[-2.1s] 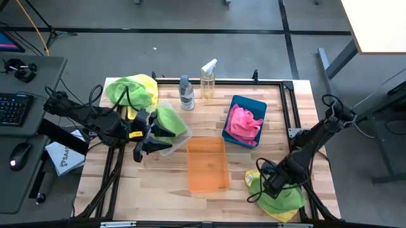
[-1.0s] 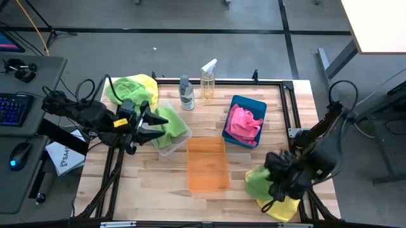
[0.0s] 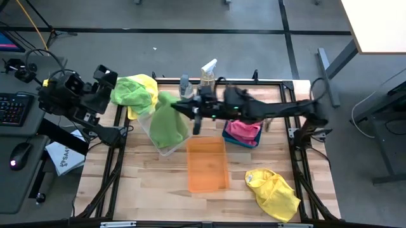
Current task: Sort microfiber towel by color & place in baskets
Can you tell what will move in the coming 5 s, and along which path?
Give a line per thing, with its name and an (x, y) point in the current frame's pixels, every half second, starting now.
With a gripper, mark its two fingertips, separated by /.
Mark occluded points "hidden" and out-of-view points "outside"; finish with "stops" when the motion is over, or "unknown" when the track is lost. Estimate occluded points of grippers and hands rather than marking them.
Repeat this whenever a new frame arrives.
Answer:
robot's left gripper: (118, 75)/(112, 88) (118, 75)/(113, 88) (120, 77)/(115, 90) (124, 77)/(119, 90) (132, 77)/(130, 89) (149, 92)/(149, 104) (173, 116)/(175, 126) (168, 130)/(173, 136) (168, 128)/(172, 133) (137, 98)/(144, 102) (126, 95)/(134, 98)
robot's right gripper: (173, 105)/(173, 105) (158, 109)/(158, 109) (165, 132)/(165, 132) (170, 141)/(174, 137) (187, 138)/(191, 130) (213, 135)/(216, 124) (248, 143)/(255, 135) (248, 150)/(254, 144) (247, 147)/(253, 142) (244, 145)/(250, 141) (244, 143)/(250, 139)

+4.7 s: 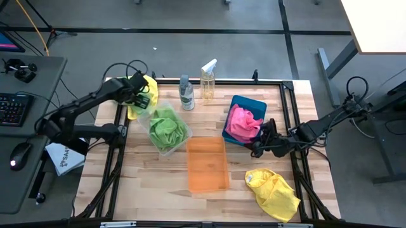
green microfiber towel: (129, 93) (129, 93) (129, 93) (131, 93) (141, 98) (158, 107) (166, 117) (161, 126) (163, 127) stops
robot's left gripper: (129, 97)/(137, 100) (128, 95)/(136, 97) (130, 98)/(138, 98) (137, 102)/(138, 102) (136, 79)/(136, 79) (150, 85)/(150, 85) (154, 109)/(154, 109) (141, 124)/(141, 124) (156, 117)/(156, 117) (160, 124)/(160, 124) (162, 131)/(162, 131)
robot's right gripper: (244, 144)/(250, 140) (244, 143)/(250, 138) (244, 143)/(249, 138) (244, 143)/(249, 138) (242, 143)/(246, 138) (238, 144)/(241, 137) stops

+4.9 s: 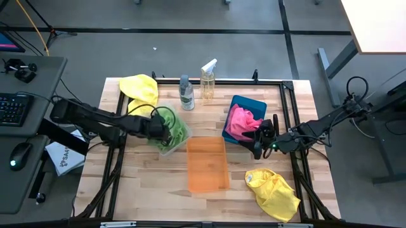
yellow microfiber towel: (140, 95) (140, 95) (140, 95) (140, 96) (140, 97) (141, 98) (154, 98) (191, 114) (210, 135) (204, 145) (208, 150)
robot's left gripper: (161, 132)/(161, 132) (161, 122)/(164, 126) (148, 99)/(155, 103) (143, 93)/(151, 93) (150, 98)/(158, 99) (155, 93)/(155, 93) (150, 74)/(150, 74) (186, 114)/(186, 114) (207, 125)/(207, 125) (206, 125)/(206, 125) (189, 119)/(189, 122)
robot's right gripper: (238, 141)/(242, 134) (237, 136)/(242, 130) (235, 119)/(240, 116) (235, 109)/(240, 105) (236, 105)/(242, 101) (236, 104)/(241, 101) (232, 101)/(232, 97) (231, 111)/(229, 103) (215, 134)/(212, 122) (198, 144)/(196, 132) (203, 141)/(203, 141)

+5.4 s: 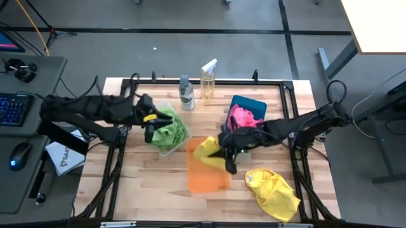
yellow microfiber towel: (211, 153) (206, 165) stops
robot's left gripper: (172, 118)/(172, 121) (172, 128)/(172, 130) (172, 127)/(172, 129) (172, 126)/(172, 129) (172, 126)/(172, 129) (172, 125)/(172, 128) (172, 123)/(172, 125) stops
robot's right gripper: (209, 155)/(209, 155) (204, 169)/(204, 169) (200, 164)/(200, 164) (202, 161)/(202, 161) (207, 169)/(209, 159) (217, 164)/(218, 152) (195, 159)/(195, 156) (196, 160)/(197, 159) (214, 154)/(215, 154) (269, 188)/(270, 177) (283, 197)/(286, 186)

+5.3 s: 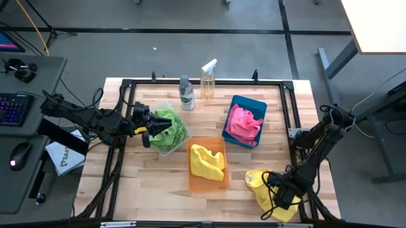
yellow microfiber towel: (275, 195) (265, 178) (228, 137) (207, 159) stops
yellow towel with white tag: (271, 189) (271, 189) (271, 189) (271, 189) (271, 189) (271, 189) (271, 189) (271, 189) (267, 187) (263, 186) (247, 176)
robot's left gripper: (171, 121)/(172, 124) (171, 117)/(171, 120) (170, 116)/(170, 118) (168, 112)/(169, 115) (168, 112)/(169, 115) (168, 112)/(169, 115) (168, 112)/(169, 115) (169, 113)/(169, 115) (169, 113)/(169, 115) (169, 112)/(169, 115) (168, 109)/(169, 112)
robot's right gripper: (282, 195)/(285, 188) (275, 174)/(275, 174) (234, 142)/(234, 142) (210, 157)/(210, 157) (217, 164)/(217, 164) (208, 169)/(208, 169) (221, 166)/(220, 155) (259, 174)/(261, 162) (272, 187)/(279, 178) (271, 192)/(275, 186) (253, 161)/(253, 161)

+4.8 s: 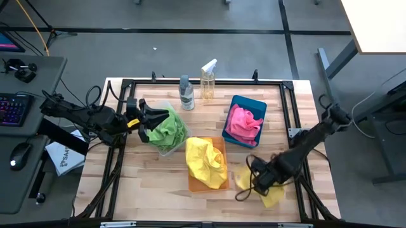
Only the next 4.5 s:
yellow towel with white tag: (260, 185) (227, 163) (211, 161) (209, 165) stops
robot's left gripper: (169, 112)/(169, 115) (168, 107)/(170, 113) (168, 108)/(170, 113) (169, 108)/(170, 113) (169, 110)/(170, 116) (166, 110)/(167, 116) (154, 116)/(154, 116) stops
robot's right gripper: (264, 180)/(265, 179) (226, 145)/(226, 144) (210, 163)/(210, 163) (204, 168)/(204, 168) (203, 170)/(204, 163) (224, 159)/(224, 149) (254, 145)/(254, 145) (255, 138)/(255, 138) (253, 139)/(253, 139) (250, 134)/(250, 134)

